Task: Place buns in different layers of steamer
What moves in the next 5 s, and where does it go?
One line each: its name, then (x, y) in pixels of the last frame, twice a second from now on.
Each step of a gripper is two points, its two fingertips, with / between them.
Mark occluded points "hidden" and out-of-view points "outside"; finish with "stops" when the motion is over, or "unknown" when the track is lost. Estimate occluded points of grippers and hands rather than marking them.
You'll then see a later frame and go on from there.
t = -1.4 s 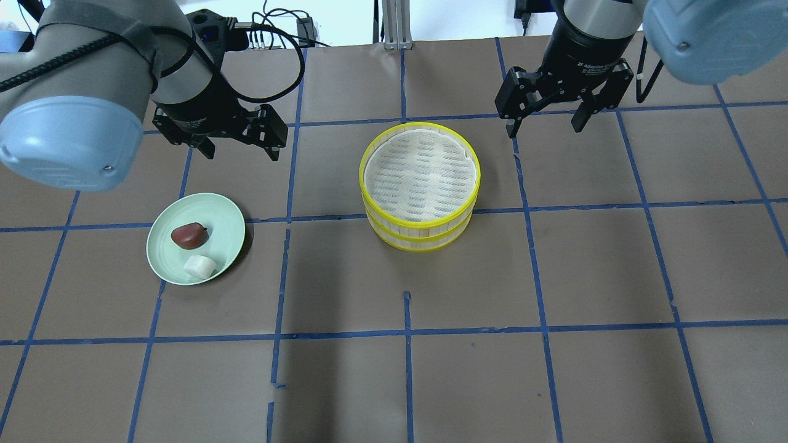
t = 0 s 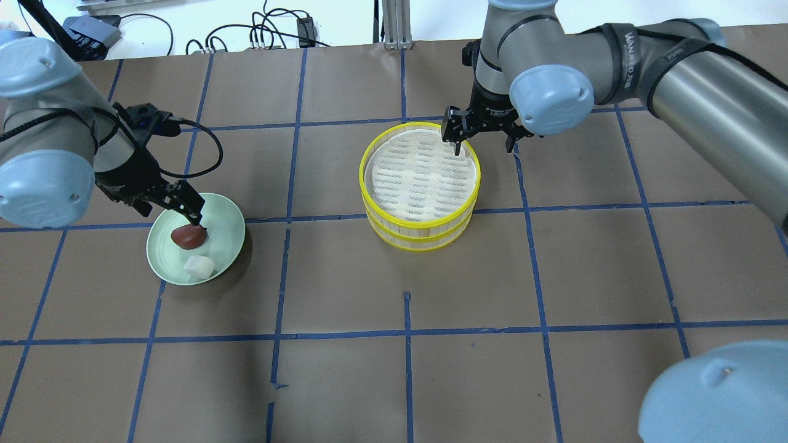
white bun: (199, 266) (199, 266) (199, 266) hidden (222, 200) (331, 170) (400, 180) (406, 171) hidden hidden hidden
yellow-rimmed steamer layer: (420, 180) (423, 176) (426, 172) (446, 156) (510, 131) (527, 131) (527, 135) (504, 137) (433, 154) (426, 165) (420, 176)
robot's left gripper: (152, 211)/(198, 219) (174, 243)/(215, 249) (188, 268)/(224, 274) (197, 256)/(204, 258) (210, 201)/(214, 202) (343, 170)/(346, 169) (389, 175)/(406, 173) (341, 166)/(387, 165) (215, 183)/(257, 193) (172, 222)/(210, 231) (181, 228)/(211, 235)
robot's right gripper: (459, 150)/(507, 148) (458, 173)/(491, 171) (473, 173)/(479, 173) (507, 149)/(512, 149) (577, 118)/(582, 118) (588, 119)/(593, 118) (588, 123)/(593, 122) (568, 125)/(573, 125) (491, 150)/(496, 150) (471, 168)/(476, 168) (472, 176)/(476, 176)

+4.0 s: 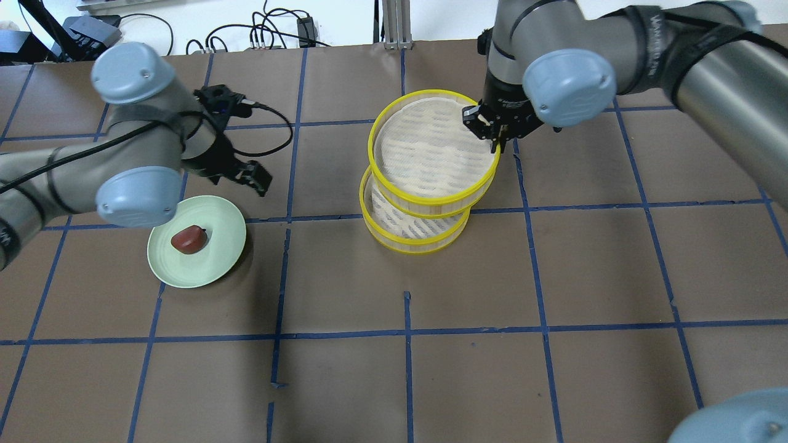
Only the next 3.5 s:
reddish-brown bun: (188, 237) (187, 237) (186, 236) (197, 227) (243, 196) (289, 168) (344, 166) (399, 163)
yellow-rimmed steamer layer: (433, 153) (427, 164) (421, 175) (416, 183) stops
robot's left gripper: (225, 179)/(268, 189) (172, 221)/(210, 230) (179, 228)/(211, 235) (186, 215)/(192, 217) (193, 184)/(199, 185) (305, 153)/(312, 151) (404, 154)/(409, 153) (381, 157)/(421, 145)
robot's right gripper: (497, 147)/(501, 147) (472, 167)/(476, 167) (472, 176)/(476, 175) (469, 175)/(482, 175) (479, 128)/(526, 126) (516, 123)/(578, 116) (517, 134)/(578, 127) (518, 139)/(578, 131)

